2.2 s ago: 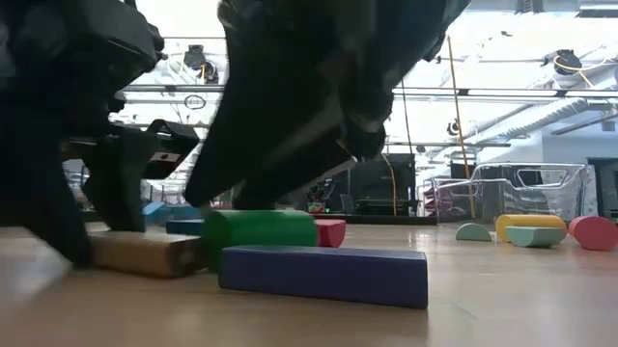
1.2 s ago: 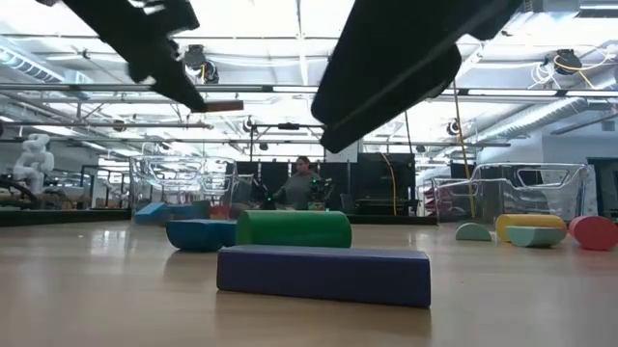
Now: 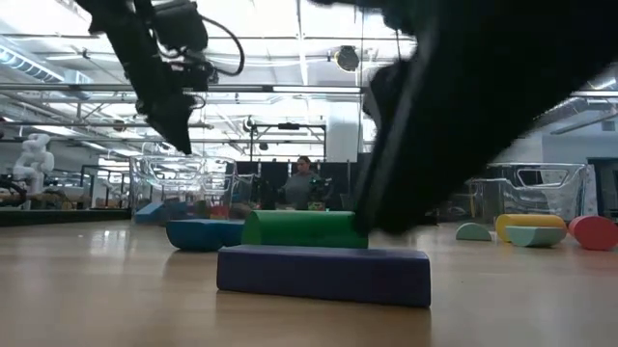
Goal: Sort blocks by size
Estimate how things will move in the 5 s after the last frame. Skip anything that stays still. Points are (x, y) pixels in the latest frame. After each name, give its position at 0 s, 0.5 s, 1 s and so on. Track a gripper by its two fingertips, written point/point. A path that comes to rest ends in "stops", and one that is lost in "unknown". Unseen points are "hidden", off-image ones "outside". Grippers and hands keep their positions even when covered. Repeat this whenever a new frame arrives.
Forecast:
purple rectangular block: (323, 276) (306, 264) (283, 229) (241, 117) (219, 92) (221, 93) (216, 79) (210, 60) (212, 53) (214, 51) (209, 83)
green cylinder block: (305, 237) (300, 236) (294, 235) (288, 234) (286, 238) (286, 239) (288, 237) stops
robot's left gripper: (182, 150)/(189, 153) (203, 108)/(205, 102) (195, 105)/(196, 82) (197, 85)/(204, 46) (196, 83)/(203, 42) (201, 96)/(210, 59) (206, 92)/(214, 53) (216, 74)/(220, 31) (215, 58)/(215, 42) (220, 53)/(221, 42) (241, 63)/(243, 54)
robot's right gripper: (378, 222)/(361, 224) (359, 278)/(355, 264) (328, 249)/(328, 241) (260, 118)/(269, 113) (239, 100)/(249, 96) (239, 87)/(248, 82) (244, 75)/(254, 69) (241, 64)/(250, 59) (240, 60)/(250, 54) (238, 63)/(252, 56) (251, 106)/(287, 97)

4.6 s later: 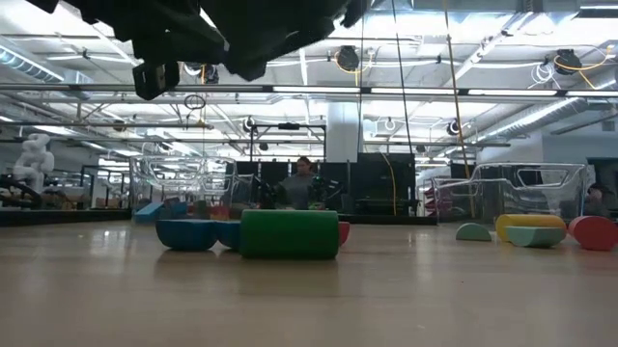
purple rectangular block: (214, 50) (208, 91) (201, 131) (177, 168) (162, 209) stops
robot's left gripper: (225, 56)/(225, 45) (241, 68)/(243, 61) (197, 131)/(200, 130) (174, 148)/(181, 147) (169, 128)/(176, 123) (86, 110)/(76, 96) (32, 138)/(37, 139) outside outside outside outside
robot's right gripper: (233, 70)/(252, 63) (257, 109)/(292, 100) (261, 126)/(293, 117) (254, 129)/(288, 122) (254, 129)/(286, 121) (257, 135)/(285, 123) (252, 140)/(281, 130) stops

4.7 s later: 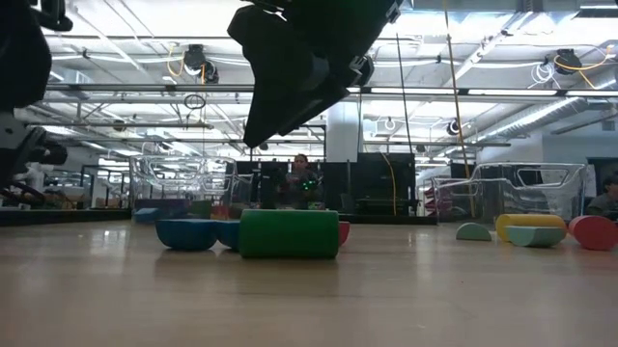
green half-cylinder block: hidden hidden hidden hidden hidden (185, 94) (187, 94) (192, 100) (221, 123) (314, 117) (378, 99)
robot's left gripper: outside outside outside (76, 179)/(37, 173) (184, 137)/(157, 119) (204, 115)/(178, 93) (212, 116)/(189, 94) (216, 117)/(187, 88) (202, 127)/(181, 105) (195, 117)/(184, 104) (175, 147)/(161, 138)
robot's right gripper: (253, 139)/(281, 130) (253, 139)/(280, 129) (252, 138)/(274, 124) (229, 107)/(238, 88) (189, 86)/(193, 67) (202, 109)/(203, 74) (191, 107)/(191, 88) (197, 109)/(195, 99) (228, 133)/(227, 128) (327, 114)/(326, 111) (387, 100)/(386, 97)

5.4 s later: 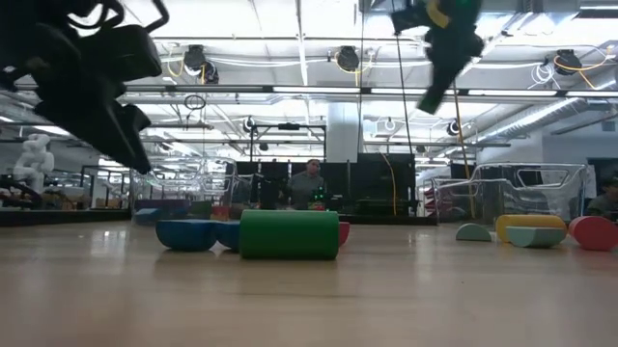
green half-cylinder block: (432, 99) (496, 139) (492, 183) (491, 191) (485, 214) (484, 217) (483, 219) stops
robot's left gripper: (148, 170)/(133, 163) (174, 142)/(160, 134) (182, 166)/(170, 162) (148, 183)/(131, 179) (137, 185)/(118, 180) (47, 199)/(27, 195) outside outside outside outside outside
robot's right gripper: (438, 101)/(438, 99) (499, 142)/(500, 141) (493, 168)/(497, 167) (492, 185)/(495, 184) (474, 190)/(490, 186) (444, 136)/(460, 135) (415, 115)/(430, 119) (391, 136)/(405, 139) (389, 142)/(404, 145) (385, 139)/(399, 144) (384, 138)/(398, 144)

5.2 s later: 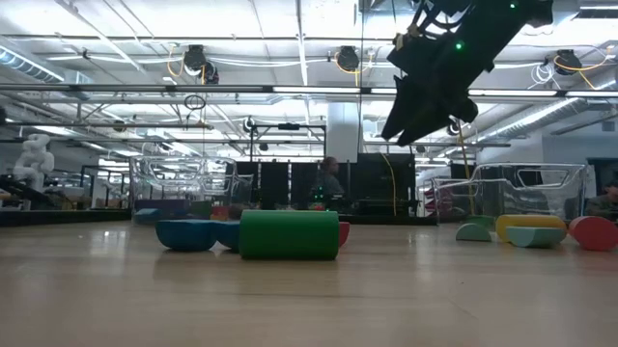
blue rounded block: hidden (21, 207) (175, 149) (231, 120) (263, 98) (287, 94) (297, 94) (354, 98) (422, 103) (450, 139) (477, 176)
robot's left gripper: outside (40, 210)/(12, 216) (197, 152)/(184, 143) (267, 115)/(259, 102) (280, 102)/(272, 89) (295, 110)/(287, 95) (311, 95)/(303, 80) (323, 102)/(312, 78) (319, 144)/(322, 134) (311, 153)/(315, 150) (296, 173)/(301, 170)
robot's right gripper: (384, 137)/(398, 143) (368, 96)/(377, 109) (350, 99)/(343, 97) (312, 62)/(302, 56) (296, 66)/(280, 56) (294, 101)/(275, 85) (304, 116)/(289, 105) (342, 105)/(334, 101) (421, 113)/(419, 110) (474, 164)/(480, 161) (478, 182)/(488, 178)

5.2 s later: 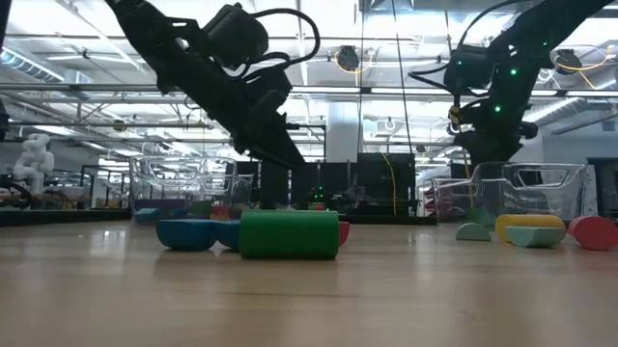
mint green half-round block: (473, 232) (473, 232) (473, 232) (473, 232) (473, 232) (473, 232) (473, 232) (463, 182) (469, 161) (489, 178) (491, 208)
robot's left gripper: (297, 169)/(304, 167) (304, 164)/(309, 160) (311, 150)/(317, 143) (323, 121)/(327, 108) (313, 114)/(316, 103) (313, 115)/(316, 105) (307, 125)/(309, 116) (307, 125)/(310, 116) (305, 126)/(308, 116) (284, 152)/(286, 144) (267, 170)/(266, 165)
robot's right gripper: (475, 181)/(488, 176) (441, 126)/(451, 129) (416, 99)/(419, 108) (431, 131)/(427, 138) (450, 199)/(444, 198) (466, 214)/(464, 213) (477, 241)/(474, 237) (457, 201)/(455, 201) (485, 141)/(486, 137) (493, 181)/(497, 178) (483, 184)/(492, 177)

